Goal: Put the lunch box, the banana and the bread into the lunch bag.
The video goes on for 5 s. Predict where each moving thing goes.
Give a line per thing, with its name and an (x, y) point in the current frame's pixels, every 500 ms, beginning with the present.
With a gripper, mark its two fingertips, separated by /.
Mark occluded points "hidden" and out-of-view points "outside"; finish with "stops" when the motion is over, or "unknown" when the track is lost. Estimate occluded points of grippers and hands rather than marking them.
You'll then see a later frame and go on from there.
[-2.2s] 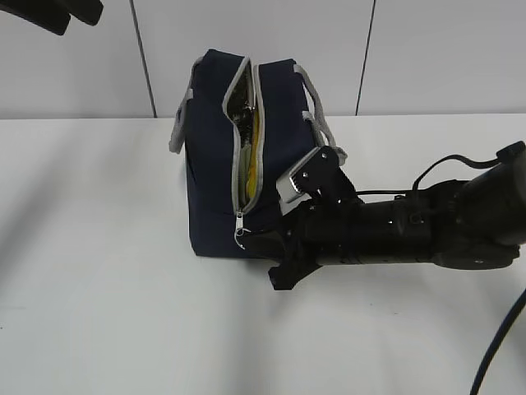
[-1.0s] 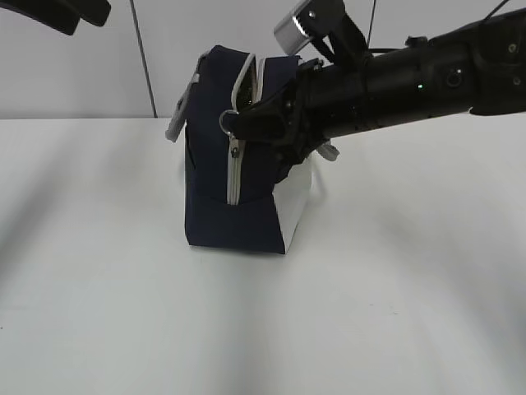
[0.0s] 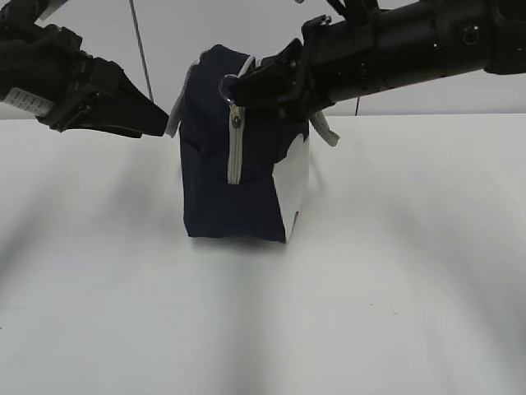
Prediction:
navy lunch bag with grey handles: (242, 143) (243, 136) (243, 132) (242, 150) (242, 151) (242, 145) (241, 137) (242, 145) (240, 142) stops
robot's left gripper: (148, 129)/(166, 127) (152, 125)/(169, 122) (153, 128)/(170, 125) (153, 128)/(170, 125) (154, 128)/(170, 126) (154, 128)/(170, 126) (154, 127)/(170, 125) (154, 127)/(170, 125) (154, 126)/(169, 126) (163, 112)/(178, 111) (176, 109)/(191, 107)
robot's right gripper: (237, 91)/(237, 91) (246, 63)/(246, 63) (245, 48)/(245, 48) (237, 95)/(237, 95) (232, 91)/(232, 91) (240, 52)/(240, 52) (241, 29)/(241, 29) (246, 39)/(246, 39) (242, 27)/(242, 27) (241, 27)/(241, 27) (240, 23)/(240, 23)

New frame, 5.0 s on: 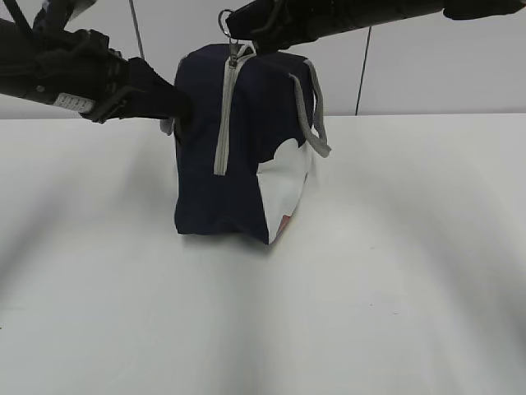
navy lunch bag with grey handles: (238, 142) (238, 142) (238, 142) (240, 145) (235, 157) (224, 174) (217, 181) (215, 183) (213, 186) stops
robot's left gripper: (176, 109)/(191, 107) (186, 107)/(201, 104) (194, 105)/(196, 105) (203, 112)/(203, 112) (205, 140)/(205, 140) (188, 173)/(188, 173) (179, 181)/(179, 181) (173, 191)/(173, 191) (169, 197)/(169, 197) stops
robot's right gripper: (240, 23)/(240, 23) (238, 24)/(238, 24) (237, 25)/(237, 25) (238, 16)/(238, 16) (237, 14)/(237, 14) (225, 38)/(225, 38) (223, 33)/(223, 33) (211, 32)/(211, 32) (218, 41)/(218, 41) (218, 47)/(218, 47) (215, 46)/(215, 46)

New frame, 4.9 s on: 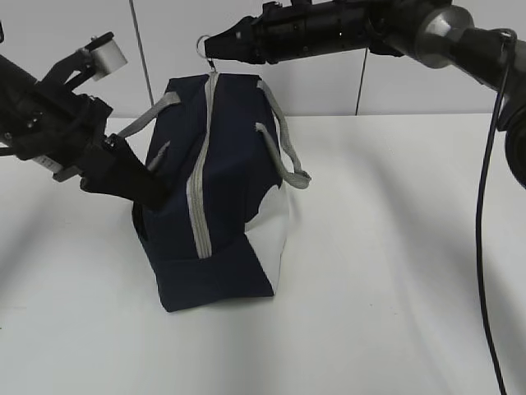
navy lunch bag with grey handles: (212, 189) (215, 190) (215, 190) (216, 190) (217, 190) (219, 190) (220, 189) (221, 188) stops
robot's left gripper: (166, 203)/(166, 203) (150, 147)/(164, 144) (128, 47)/(146, 27) (167, 91)/(180, 71) (190, 98)/(203, 78) (199, 94)/(200, 93) (205, 97)/(205, 96) (200, 90)/(200, 89) (198, 96)/(199, 95) (197, 91)/(197, 91) (196, 86)/(197, 85)
robot's right gripper: (216, 47)/(216, 47) (218, 44)/(218, 44) (219, 44)/(219, 44) (219, 44)/(219, 44) (219, 44)/(219, 44) (219, 44)/(219, 44) (219, 45)/(219, 45) (221, 41)/(221, 41) (219, 41)/(219, 41) (222, 52)/(222, 52) (222, 59)/(222, 59)

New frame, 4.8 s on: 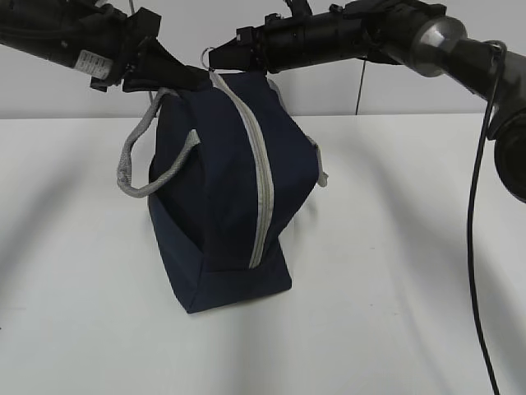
navy lunch bag with grey handles: (225, 189) (223, 191) (221, 193) (222, 192) (226, 190) (227, 187) (228, 183) (230, 177) (230, 178) (225, 183) (222, 183)
robot's left gripper: (196, 85)/(197, 85) (195, 88)/(196, 87) (190, 96)/(190, 96) (199, 92)/(199, 92) (204, 92)/(205, 92) (208, 86)/(209, 86) (212, 80)/(212, 80) (215, 75)/(215, 75) (216, 76)/(219, 76) (189, 85)/(208, 77) (113, 46)/(135, 30)
robot's right gripper: (222, 58)/(222, 58) (221, 70)/(221, 70) (224, 73)/(224, 73) (226, 54)/(226, 54) (226, 63)/(226, 63) (230, 71)/(230, 71) (233, 82)/(233, 82) (234, 93)/(234, 93) (233, 72)/(244, 82) (228, 13)/(249, 29) outside/(260, 1)

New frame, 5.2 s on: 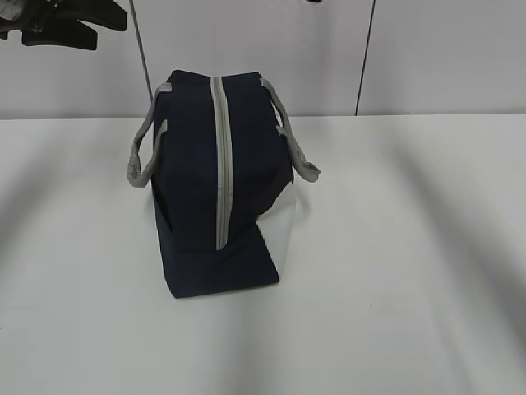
robot's left gripper: (102, 40)/(125, 25) (89, 45)/(113, 28) (57, 31)/(82, 16) (7, 75)/(35, 59) outside outside outside stops
robot's right gripper: outside outside outside/(309, 6) (264, 26)/(301, 26) (283, 28)/(322, 27) (307, 54)/(347, 50) (350, 68)/(392, 62) (385, 137)/(429, 129) (420, 179)/(465, 164) (419, 221)/(458, 194) (490, 262)/outside

